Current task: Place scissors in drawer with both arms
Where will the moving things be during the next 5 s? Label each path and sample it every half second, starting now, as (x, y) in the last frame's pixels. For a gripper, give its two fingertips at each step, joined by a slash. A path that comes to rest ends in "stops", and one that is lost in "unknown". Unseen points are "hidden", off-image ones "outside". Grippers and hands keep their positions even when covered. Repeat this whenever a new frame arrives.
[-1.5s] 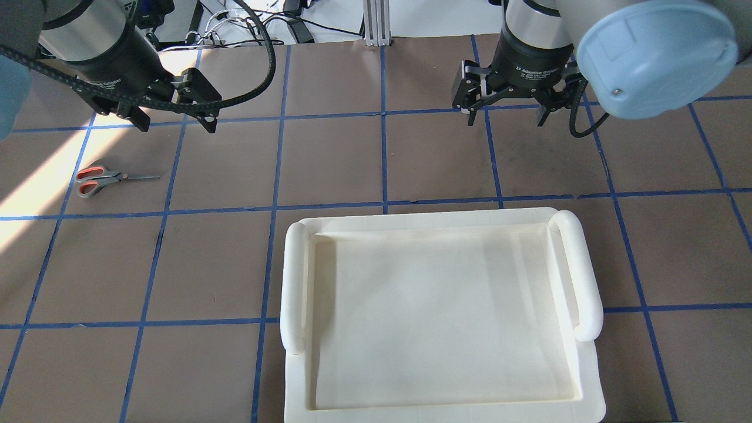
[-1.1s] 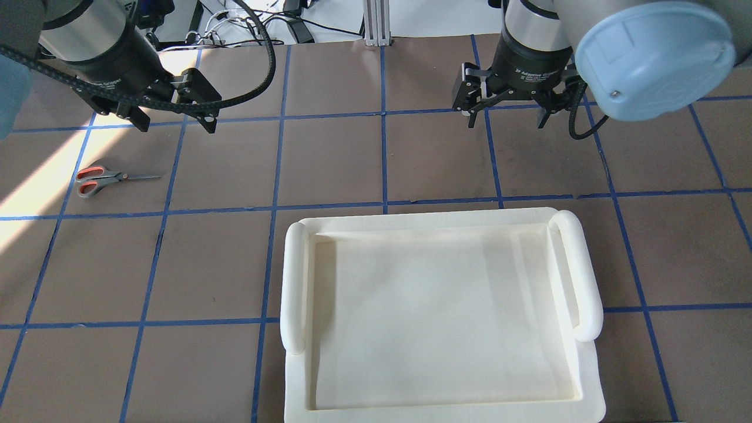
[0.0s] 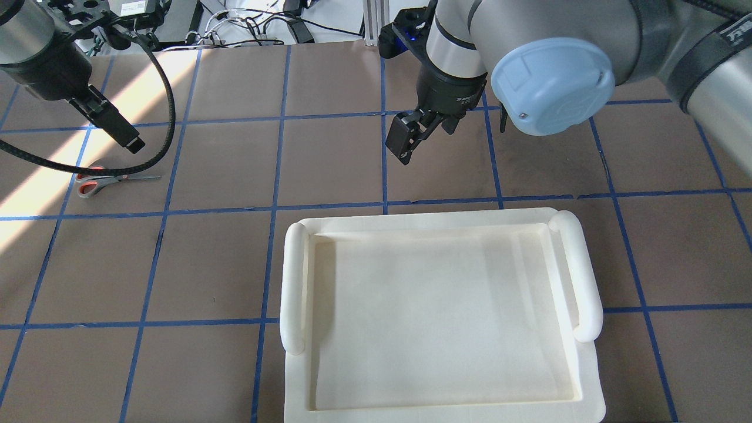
orange-handled scissors: (108, 179) (108, 179) (108, 179) (108, 179) (108, 179) (108, 179) (108, 179) (108, 178) (106, 177) (103, 164) (110, 144)
wooden drawer with white handle: hidden hidden hidden hidden hidden hidden hidden hidden hidden (419, 281) (415, 264)
white plastic tray: (441, 316) (441, 316) (441, 316) (441, 316) (441, 316) (441, 316) (441, 316) (441, 316) (441, 316) (441, 316) (436, 297)
robot's left gripper: (107, 119)/(143, 149) (90, 132)/(104, 167) (86, 136)/(84, 173) (92, 148)/(83, 183) (106, 159)/(96, 191) (113, 164)/(104, 195) (120, 169)/(111, 198) (121, 174)/(113, 196) (119, 176)/(113, 189) (120, 162)/(114, 175) (125, 142)/(119, 156)
robot's right gripper: (404, 158)/(447, 132) (412, 173)/(433, 138) (420, 197)/(425, 164) (416, 215)/(414, 183) (417, 227)/(414, 197) (417, 233)/(414, 203) (417, 235)/(414, 208) (418, 234)/(414, 209) (418, 229)/(415, 209) (415, 223)/(412, 204) (411, 204)/(409, 187)

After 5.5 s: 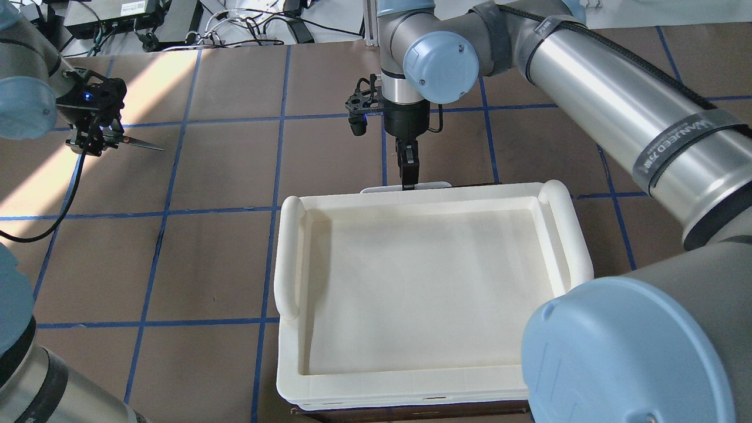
orange-handled scissors: (109, 139) (109, 138) (111, 135) (119, 132) (128, 131) (147, 130) (172, 128) (229, 133) (311, 161) (350, 187) (366, 205)
wooden drawer with white handle: (412, 254) (412, 242) (412, 232) (412, 223) stops
white plastic tray: (432, 291) (436, 297) (437, 300) (439, 304) (439, 309) (440, 312) stops
robot's left gripper: (125, 136)/(118, 150) (124, 135)/(118, 150) (126, 133)/(119, 148) (136, 130)/(129, 144) (143, 130)/(136, 145) (161, 128)/(154, 143) (184, 126)/(178, 141) (244, 129)/(240, 146) (325, 156)/(323, 174) (370, 187)/(369, 205) (378, 203)/(377, 221)
robot's right gripper: (409, 194)/(406, 177) (407, 182)/(405, 166) (406, 172)/(403, 156) (404, 164)/(402, 148) (405, 159)/(402, 142) (404, 155)/(404, 131) (429, 132)/(436, 98) (478, 131)/(507, 99) (533, 123)/(587, 103) (543, 112)/(609, 106) (518, 103)/(585, 100)

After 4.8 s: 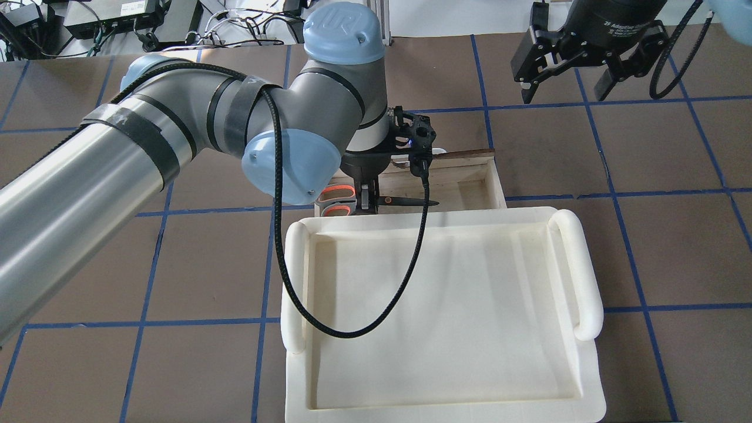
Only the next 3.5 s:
orange-handled scissors: (365, 201) (368, 210) (370, 218) stops
robot's left gripper: (374, 197)/(373, 215) (381, 207)/(381, 225) (385, 212)/(385, 229) (384, 191)/(387, 229) (367, 150)/(390, 186) (296, 115)/(345, 136) (203, 105)/(258, 110) (160, 120)/(218, 121)
robot's right gripper: (528, 99)/(595, 97) (513, 107)/(580, 103) (511, 107)/(578, 103) (510, 108)/(576, 104) (512, 107)/(578, 104) (511, 103)/(577, 99) stops

